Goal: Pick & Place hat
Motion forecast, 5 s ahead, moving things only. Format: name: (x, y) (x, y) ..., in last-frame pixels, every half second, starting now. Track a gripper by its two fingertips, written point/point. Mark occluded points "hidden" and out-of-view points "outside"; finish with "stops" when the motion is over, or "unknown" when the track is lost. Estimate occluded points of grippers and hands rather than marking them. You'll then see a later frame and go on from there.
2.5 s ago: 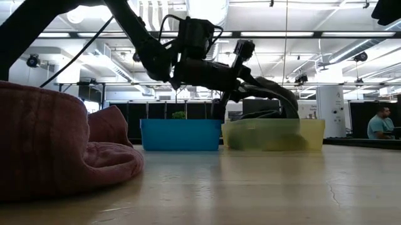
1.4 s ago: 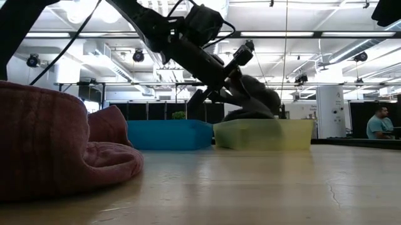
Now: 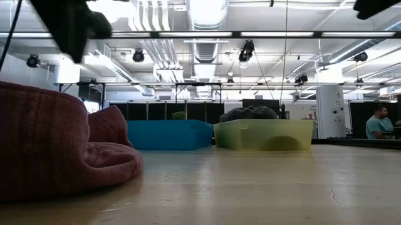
maroon cap: (55, 142) (54, 144) (66, 136) (103, 82) hidden hidden hidden hidden hidden hidden (206, 42)
robot's left gripper: (76, 59)/(65, 51) outside outside (19, 84)/(18, 84) outside outside outside outside outside outside (166, 12)/(166, 12)
robot's right gripper: (357, 12)/(359, 18) (342, 9)/(344, 15) (342, 8)/(344, 15) (346, 4)/(348, 11) outside outside outside outside outside outside outside

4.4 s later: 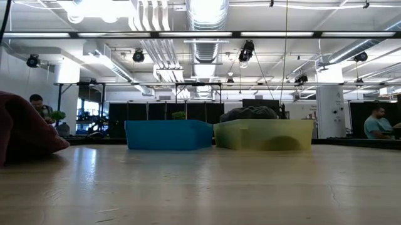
maroon cap: hidden (199, 28) (231, 100) (234, 105) (220, 124) (207, 136) (208, 137) (216, 136) (249, 138) (273, 139) (261, 139)
robot's left gripper: outside outside (172, 80)/(172, 80) (155, 92)/(155, 92) (138, 103)/(138, 103) (125, 124)/(125, 124) (119, 132)/(119, 132) (132, 136)/(132, 137) (160, 128)/(160, 128) (183, 129)/(183, 129) (161, 142)/(161, 142)
robot's right gripper: outside outside outside (297, 33)/(284, 55) (256, 126)/(254, 132) (270, 78)/(259, 103) (250, 149)/(250, 153) (248, 104)/(246, 113) (274, 108)/(257, 117) (272, 189)/(252, 181) (288, 92)/(271, 98)

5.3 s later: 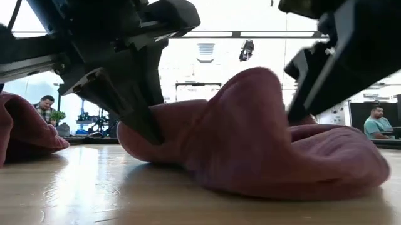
maroon cap: (254, 139) (263, 139) (276, 119) (245, 70) (211, 35) (195, 31) (188, 23) (189, 16) (191, 12) (187, 14) (177, 47)
robot's left gripper: (164, 137)/(164, 137) (158, 136)/(158, 136) (190, 114)/(190, 114) (201, 52)/(201, 52) (181, 12)/(181, 12) (163, 12)/(163, 12) outside outside outside outside (152, 36)/(152, 33)
robot's right gripper: (313, 116)/(294, 122) (359, 178)/(329, 174) (336, 69)/(313, 78) (365, 43)/(342, 49) (329, 24)/(311, 23) (270, 25)/(264, 29) outside/(258, 4) outside/(249, 8) outside/(229, 7) outside (208, 11)/(208, 14)

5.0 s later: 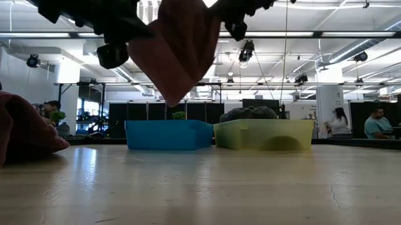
maroon cap: (177, 47) (157, 58) (165, 75) (180, 99) (180, 103) (182, 111) (177, 122) (175, 131) (174, 133) (174, 133) hidden
maroon cap: (18, 128) (18, 128) (18, 128) (18, 128) (18, 128) (18, 128) (18, 128) (18, 128) (18, 128) (22, 133) (121, 137)
robot's left gripper: (152, 36)/(152, 33) (135, 53)/(135, 51) (143, 73)/(149, 68) (130, 72)/(136, 69) (130, 74)/(136, 70) (132, 71)/(138, 67) (132, 71)/(138, 67) (129, 74)/(135, 70) (74, 92)/(74, 86) outside (135, 65)/(139, 43)
robot's right gripper: (208, 11)/(208, 14) (189, 36)/(189, 38) (182, 47)/(183, 49) (188, 68)/(189, 70) (178, 58)/(179, 60) (172, 81)/(172, 83) (177, 93)/(180, 98) (185, 87)/(190, 90) (186, 69)/(186, 76) (223, 55)/(223, 69) (265, 25)/(266, 49)

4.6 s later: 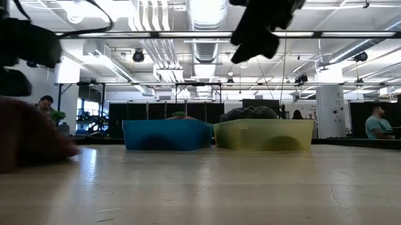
maroon cap: (23, 134) (145, 137) (156, 134) (179, 128) (191, 130) (197, 128) (216, 128) (224, 126) (224, 123) (221, 110) (219, 83)
robot's left gripper: outside (130, 46)/(130, 21) (73, 122)/(62, 114) (110, 141)/(106, 140) (112, 154)/(108, 157) (115, 162)/(112, 164) (142, 154)/(143, 154) (147, 153)/(149, 152) (152, 150)/(154, 149) (154, 109)/(157, 104) (139, 63)/(145, 53)
robot's right gripper: (233, 46)/(233, 62) (272, 31)/(275, 56) (256, 85)/(271, 113) (234, 100)/(249, 127) (232, 115)/(247, 139) (225, 106)/(239, 131) (243, 129)/(261, 152) (230, 109)/(244, 134) (239, 128)/(240, 131) (217, 53)/(217, 54) (197, 11)/(197, 12)

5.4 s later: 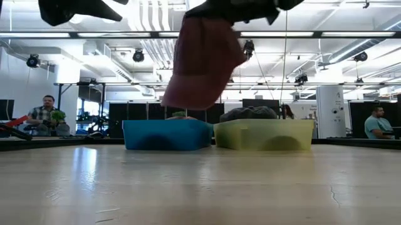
maroon cap: (202, 64) (177, 97) (178, 107) (179, 110) (180, 110) (180, 109) (181, 111) (181, 114) stops
robot's left gripper: (121, 16)/(127, 3) (119, 21)/(126, 13) (121, 27)/(129, 21) (124, 28)/(132, 22) (132, 40)/(140, 34) (136, 74)/(143, 73) (143, 94)/(149, 92) (147, 110)/(152, 110) (151, 113)/(156, 112) (134, 92)/(140, 90) (123, 122)/(129, 120)
robot's right gripper: (187, 14)/(187, 15) (169, 59)/(169, 59) (166, 76)/(166, 77) (169, 84)/(169, 85) (169, 76)/(170, 84) (179, 70)/(180, 79) (197, 74)/(199, 79) (203, 103)/(206, 105) (192, 122)/(196, 122) (198, 105)/(201, 107) (221, 98)/(223, 100)

